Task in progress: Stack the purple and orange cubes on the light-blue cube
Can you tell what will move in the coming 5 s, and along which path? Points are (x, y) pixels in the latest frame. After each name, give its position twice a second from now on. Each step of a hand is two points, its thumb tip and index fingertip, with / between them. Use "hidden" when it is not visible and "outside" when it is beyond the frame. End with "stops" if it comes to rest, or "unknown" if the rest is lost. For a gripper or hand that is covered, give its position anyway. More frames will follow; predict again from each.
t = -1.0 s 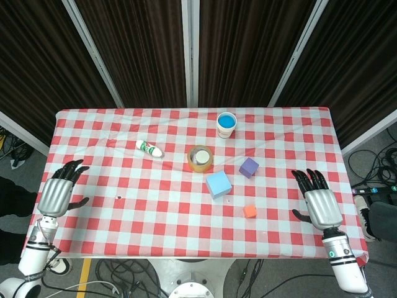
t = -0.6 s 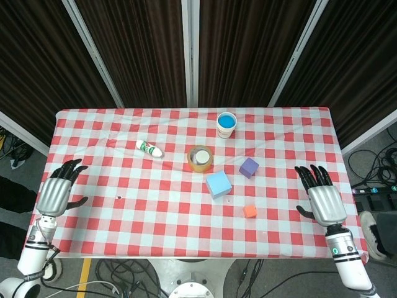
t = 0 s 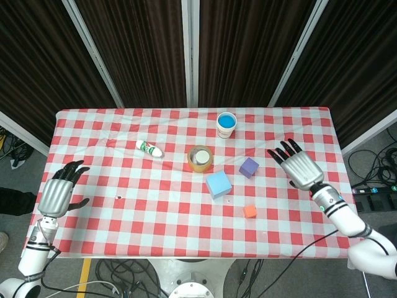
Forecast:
left robot hand: (89, 199)/(90, 168) (86, 198)/(87, 168) (85, 198)/(86, 167) (85, 199)/(85, 167) (85, 198)/(85, 167) (85, 197)/(84, 166) (83, 196)/(82, 165) (79, 196)/(78, 164) stops
right robot hand: (290, 183)/(268, 150) (254, 173)/(239, 155) (247, 174)/(230, 156) (247, 172)/(228, 156) (246, 170)/(226, 152) (242, 172)/(223, 151) (237, 177)/(225, 151) (222, 180)/(211, 159) (216, 182)/(204, 162) (215, 181)/(202, 162) (215, 182)/(203, 159)

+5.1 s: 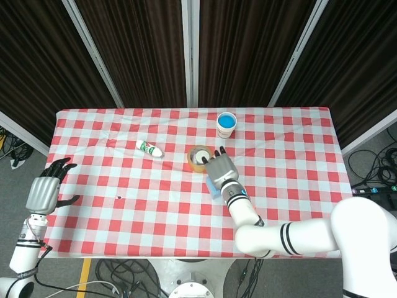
orange cube: hidden (249, 212) (249, 212) (249, 212) (249, 212) (249, 212) (249, 212) (250, 211) (249, 197) (235, 177) (222, 174)
right robot hand: (215, 182)/(203, 158) (238, 169)/(223, 137) (275, 166)/(252, 138) (283, 209)/(261, 181) (272, 221)/(250, 196) (259, 219)/(237, 194) (252, 219)/(232, 196) (252, 217)/(234, 195) (251, 204)/(231, 180) (237, 183)/(215, 161) (224, 179)/(201, 159)

